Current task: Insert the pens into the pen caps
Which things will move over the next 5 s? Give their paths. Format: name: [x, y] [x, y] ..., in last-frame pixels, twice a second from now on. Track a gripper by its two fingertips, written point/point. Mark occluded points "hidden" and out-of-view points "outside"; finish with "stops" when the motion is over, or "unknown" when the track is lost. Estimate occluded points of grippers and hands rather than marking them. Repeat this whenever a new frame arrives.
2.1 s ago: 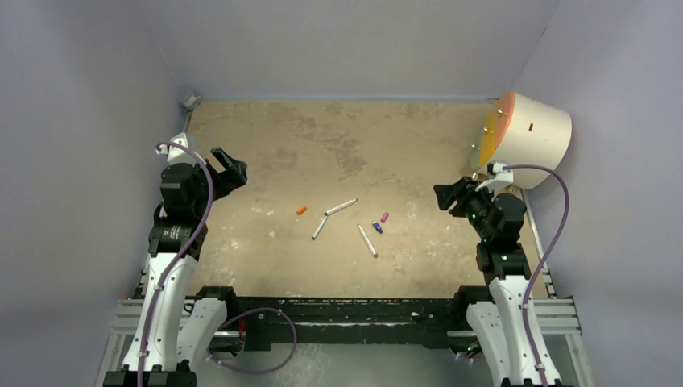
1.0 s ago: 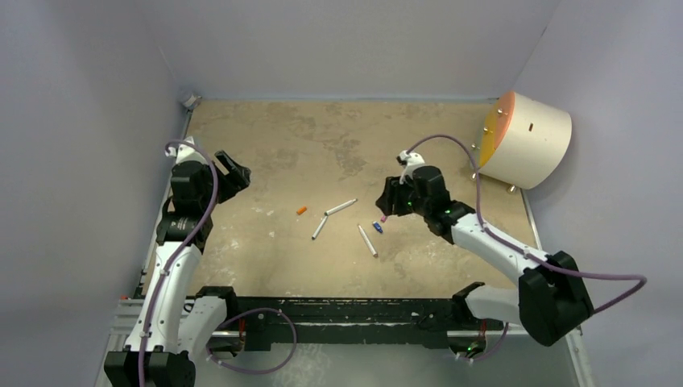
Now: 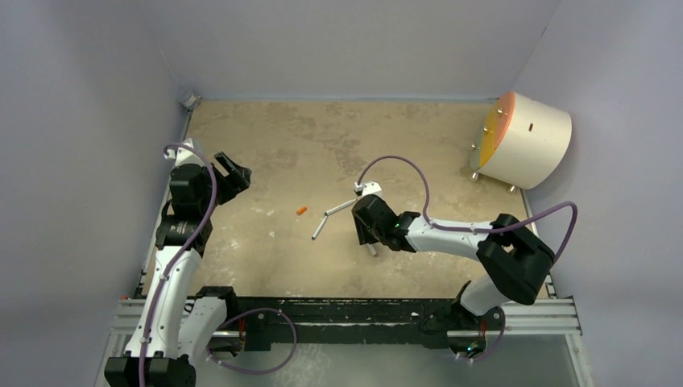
white pen with pink tip: [368, 241] [357, 222] [344, 200] [331, 185] [320, 184] [314, 186] [315, 187] [319, 190] stops
robot's left gripper: [228, 182]/[249, 170] [229, 182]/[250, 170] [265, 172]/[275, 169] [301, 177]/[304, 186] [314, 184]/[316, 192] [319, 190]/[320, 199] [322, 195]/[322, 197] [328, 203]/[328, 205] [328, 204]/[329, 207] [327, 188]/[328, 192] [328, 186]/[329, 190]
robot's right gripper: [360, 233]/[371, 229] [364, 233]/[364, 232] [346, 203]/[346, 203] [330, 178]/[330, 178] [318, 177]/[318, 177] [310, 180]/[310, 180] [309, 182]/[311, 178] [309, 179]/[314, 173] [311, 173]/[312, 172] [309, 166]/[309, 166] [312, 166]/[312, 166]

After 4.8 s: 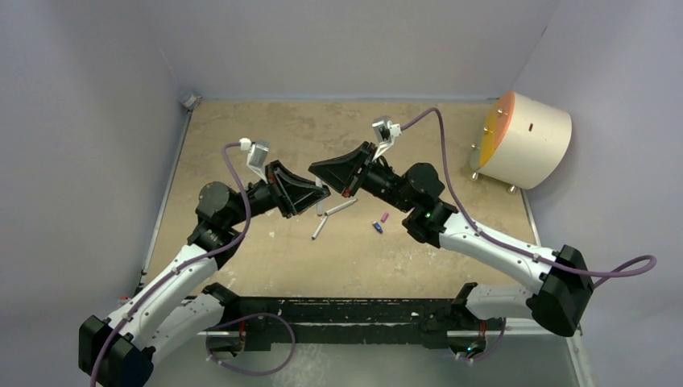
white pen with pink tip: [319, 192] [321, 196] [314, 180] [306, 177] [303, 182] [301, 179] [300, 179] [300, 179] [300, 179] [306, 181] [321, 194]
pink pen cap: [384, 217] [384, 217] [384, 217] [384, 217] [384, 217] [384, 217] hidden hidden hidden hidden [365, 157]
robot's left gripper: [328, 187]/[329, 190] [329, 190]/[330, 192] [321, 175]/[324, 177] [312, 172]/[315, 175] [308, 178]/[311, 180] [306, 174]/[309, 177] [305, 174]/[308, 176] [304, 174]/[308, 176] [304, 174]/[308, 176] [311, 176]/[314, 178] [329, 192]/[330, 194]
robot's right gripper: [310, 165]/[311, 165] [315, 169]/[317, 166] [361, 152]/[371, 150] [392, 201]/[399, 201] [378, 201]/[392, 204] [379, 206]/[392, 212] [380, 211]/[387, 214] [379, 212]/[387, 215] [382, 216]/[383, 216] [376, 200]/[376, 200] [366, 158]/[366, 158]

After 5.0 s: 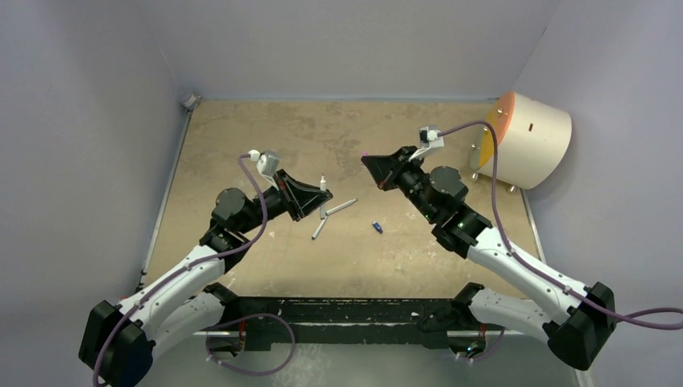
white pen with pink tip: [322, 196] [329, 197] [330, 197] [330, 197] [329, 196] [321, 186] [310, 176] [289, 169] [273, 164] [269, 167] [268, 170]
pink pen cap: [365, 157] [343, 159] [335, 162] [331, 165] [321, 176] [307, 216] [296, 248] [296, 248] [296, 248] [297, 242] [297, 242]
robot's left gripper: [330, 191]/[331, 193] [338, 191]/[339, 193] [338, 191]/[339, 193] [338, 192]/[339, 194] [337, 191]/[338, 193] [333, 189]/[334, 191] [315, 169]/[317, 171] [276, 157]/[280, 156] [275, 158]/[279, 158] [271, 161]/[275, 161] [270, 164]/[274, 164]
robot's right gripper: [364, 157]/[365, 157] [343, 159]/[343, 159] [335, 162]/[335, 162] [331, 164]/[331, 164] [330, 168]/[330, 168] [333, 167]/[334, 167] [322, 179]/[329, 176] [305, 237]/[307, 236] [302, 252]/[302, 252] [300, 235]/[300, 235] [294, 228]/[300, 225]

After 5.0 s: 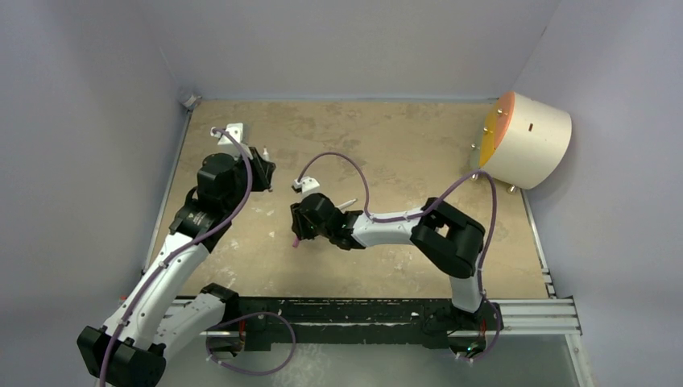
white pen with pink tip: [268, 170] [263, 169] [260, 169] [260, 170] [263, 171] [278, 175] [293, 179] [313, 194] [317, 204] stops
pink pen cap: [297, 242] hidden hidden hidden hidden hidden hidden [336, 171] [328, 172] [324, 173] [322, 176]
robot's left gripper: [269, 164]/[273, 164] [266, 164]/[270, 164] [262, 164]/[266, 163] [261, 163]/[265, 163] [261, 165]/[265, 165] [261, 165]/[265, 165] [294, 174]/[297, 174] [328, 199]/[329, 202] stops
robot's right gripper: [293, 227]/[301, 223] [292, 231]/[313, 227] [293, 240]/[309, 239] [289, 239]/[300, 238] [294, 239]/[297, 238] [301, 238]/[303, 238] [324, 192]/[326, 192] [333, 170]/[334, 169] [328, 168]/[329, 167] [324, 170]/[324, 169] [322, 172]/[322, 172]

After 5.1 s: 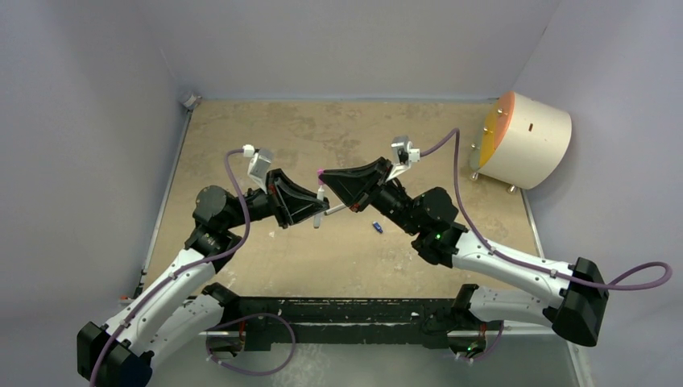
pink pen cap: [321, 176] [319, 176] [321, 177] [321, 182] [327, 186] [330, 190] [330, 191] [330, 192] hidden hidden hidden
robot's left gripper: [328, 200]/[329, 203] [327, 193]/[328, 196] [328, 194]/[329, 197] [329, 199]/[329, 202] [332, 208]/[331, 212] [333, 208]/[333, 212] [333, 209]/[332, 213] stops
robot's right gripper: [322, 173]/[322, 172] [320, 173]/[321, 173] [330, 180]/[335, 172] [325, 191]/[331, 178] [328, 190]/[335, 172] [318, 191]/[324, 177] [317, 190]/[321, 180] [314, 191]/[318, 181] [316, 188]/[317, 183] [316, 187]/[317, 185] [316, 194]/[317, 191]

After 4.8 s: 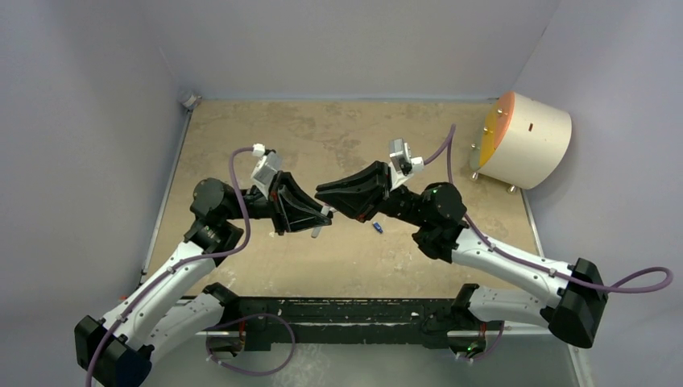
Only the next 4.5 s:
white pen with pink tip: [321, 216] [326, 208] [329, 200] [329, 201] [330, 200] [330, 197] [328, 194] [321, 180] [317, 158] [305, 143]
pink pen cap: hidden hidden hidden [339, 188] [339, 188] hidden hidden hidden [334, 146] [313, 127]
robot's left gripper: [332, 214]/[331, 218] [336, 205]/[335, 209] [338, 195]/[339, 199] [339, 198]/[339, 202] [338, 198]/[337, 202] [338, 191]/[338, 195] [338, 189]/[337, 192] [329, 179]/[328, 183] [326, 155]/[327, 159] [309, 140]/[312, 141]
robot's right gripper: [317, 191]/[317, 188] [316, 187]/[316, 184] [319, 177]/[320, 174] [324, 183]/[324, 180] [317, 183]/[317, 180] [314, 173]/[315, 171] [313, 171]/[315, 170] [324, 175]/[326, 173] [304, 217]/[314, 204] [346, 211]/[357, 201]

